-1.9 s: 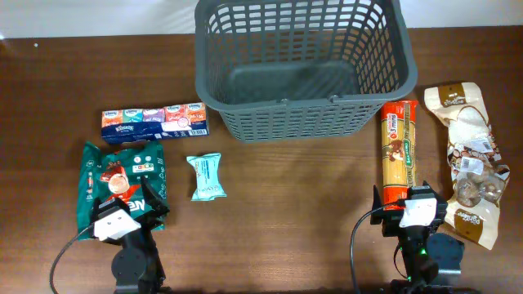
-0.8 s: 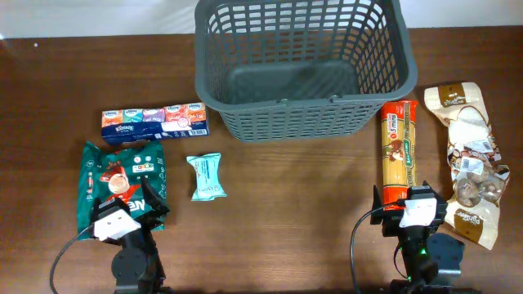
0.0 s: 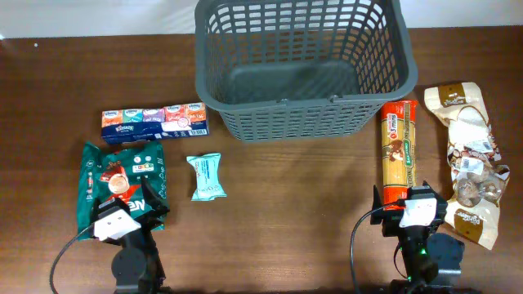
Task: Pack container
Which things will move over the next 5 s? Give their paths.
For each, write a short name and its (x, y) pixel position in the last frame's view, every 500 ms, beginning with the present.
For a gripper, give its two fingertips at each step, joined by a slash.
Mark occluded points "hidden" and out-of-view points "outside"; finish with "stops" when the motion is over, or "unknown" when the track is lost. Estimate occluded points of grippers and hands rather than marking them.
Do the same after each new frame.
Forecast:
green Nescafe coffee bag: (122, 189) (122, 189) (122, 189) (122, 189) (122, 189) (122, 189) (122, 189) (123, 189) (130, 184) (134, 176) (135, 163)
robot's left gripper: (101, 199)/(141, 178) (101, 199)/(141, 178) (103, 198)/(145, 179) (69, 158)/(122, 140) (73, 143)/(121, 127) (48, 185)/(99, 165) (50, 193)/(94, 176) (79, 190)/(114, 180) (110, 186)/(128, 179) (125, 177)/(126, 177) (106, 161)/(107, 161)
robot's right gripper: (376, 187)/(421, 183) (376, 187)/(421, 183) (359, 193)/(400, 180) (382, 163)/(431, 149) (396, 135)/(444, 129) (417, 135)/(462, 141) (413, 136)/(456, 143) (413, 136)/(456, 143) (412, 136)/(456, 143) (412, 138)/(455, 145) (411, 141)/(454, 148)

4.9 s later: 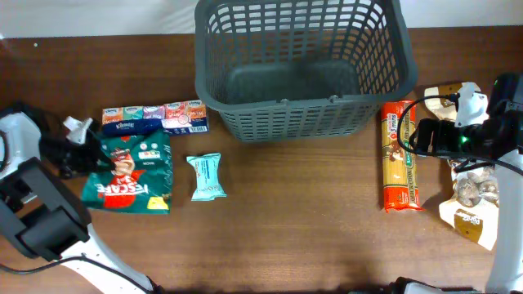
green Nescafe coffee bag: (130, 173) (155, 121) (179, 69) (204, 16) (243, 42) (282, 68) (288, 76) stops
Kleenex tissue multipack: (155, 119) (154, 117) (153, 115) (152, 113) (152, 113) (152, 113) (152, 113) (152, 113) (152, 113) (151, 111) (147, 101)
robot's left gripper: (114, 167)/(114, 167) (73, 134)/(73, 134) (40, 36)/(40, 36) outside (263, 13)/(263, 13) (271, 12)/(290, 35) outside/(196, 6) (102, 40)/(145, 37) (130, 100)/(147, 63) (147, 122)/(156, 89) (153, 133)/(161, 103)
robot's right gripper: (411, 141)/(454, 148) (410, 143)/(453, 150) (408, 145)/(450, 153) (405, 148)/(446, 156) (404, 153)/(445, 162) (403, 154)/(445, 162) (403, 154)/(444, 162) (403, 154)/(444, 162) (403, 154)/(444, 162) (402, 158)/(443, 167) (402, 158)/(443, 167)

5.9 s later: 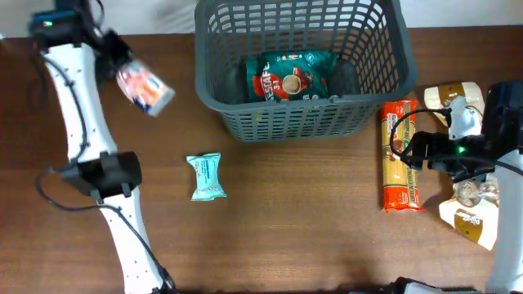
Kleenex tissue multipack: (141, 83) (182, 51) (239, 36) (283, 28) (308, 42) (316, 51) (308, 69) (306, 73) stops
robot's left gripper: (125, 63)/(131, 56) outside (263, 12)/(269, 24) (280, 9)/(285, 19) (295, 43)/(299, 53) (300, 47)/(307, 68) (259, 7)/(287, 49) outside/(156, 22) (117, 113)/(161, 113) (174, 168)/(209, 164) (186, 179)/(219, 175)
robot's right gripper: (402, 157)/(443, 167) (402, 158)/(443, 168) (401, 164)/(442, 173) (401, 166)/(442, 176) (400, 167)/(441, 177) (400, 170)/(441, 180) (400, 169)/(441, 179) (401, 165)/(442, 175) stops

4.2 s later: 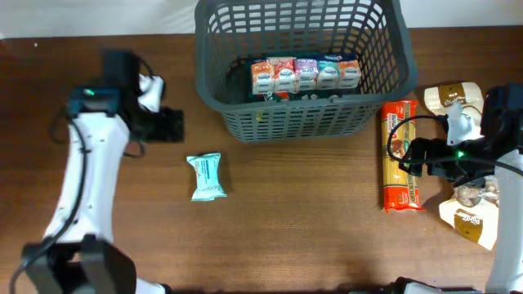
small teal wipes packet: (206, 176) (206, 176) (206, 176) (200, 155) (185, 102) (171, 49) (222, 42) (266, 60) (269, 71) (261, 71) (257, 69)
robot's left gripper: (151, 137)/(187, 135) (178, 178)/(212, 173) (189, 181)/(222, 176) (192, 184)/(216, 176) (189, 169)/(191, 168) (133, 33)/(136, 33) (226, 28)/(229, 30) (264, 47)/(267, 51) (262, 51)/(269, 62) (234, 7)/(266, 40) outside
robot's right gripper: (401, 165)/(442, 174) (401, 165)/(442, 174) (401, 166)/(442, 174) (401, 166)/(442, 175) (400, 168)/(441, 176) (401, 167)/(442, 175) (401, 167)/(442, 174) (400, 172)/(441, 180) (399, 173)/(440, 181) (400, 171)/(441, 179) (402, 142)/(442, 147)

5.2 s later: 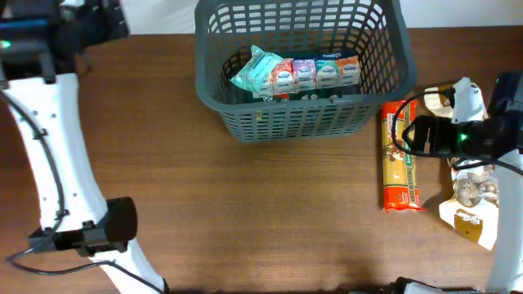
beige and brown snack pouch: (476, 202) (476, 202) (476, 202) (476, 202) (476, 202) (475, 201) (471, 196) (468, 189) (467, 182) stops
robot's left gripper: (62, 31)/(114, 16) (62, 54)/(109, 35) stops
robot's right gripper: (405, 134)/(446, 139) (441, 142)/(484, 160) (452, 178)/(490, 195) (441, 179)/(477, 193) (436, 175)/(473, 187) (439, 183)/(476, 196) (441, 188)/(475, 201) (449, 179)/(459, 184) (519, 113)/outside (464, 148)/(488, 167) (444, 160)/(465, 181)

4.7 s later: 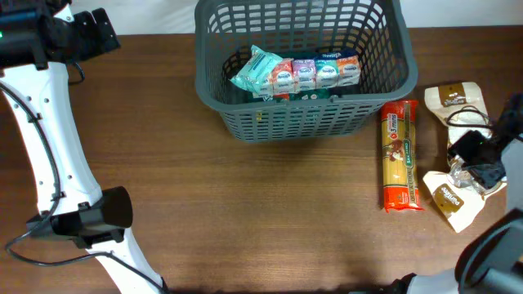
beige and brown snack pouch: (467, 183) (467, 184) (467, 185) (469, 189) (471, 188) (484, 170) (493, 110) (454, 41) (347, 24) (326, 46) (309, 64)
robot's right gripper: (453, 156)/(475, 176) (441, 166)/(462, 186) (449, 173)/(466, 189) (461, 184)/(465, 187) (463, 187)/(463, 187) (472, 162)/(472, 162) (508, 107)/(508, 107) (446, 37)/(446, 37) (347, 27)/(347, 27) (329, 60)/(329, 60) (309, 86)/(311, 85)

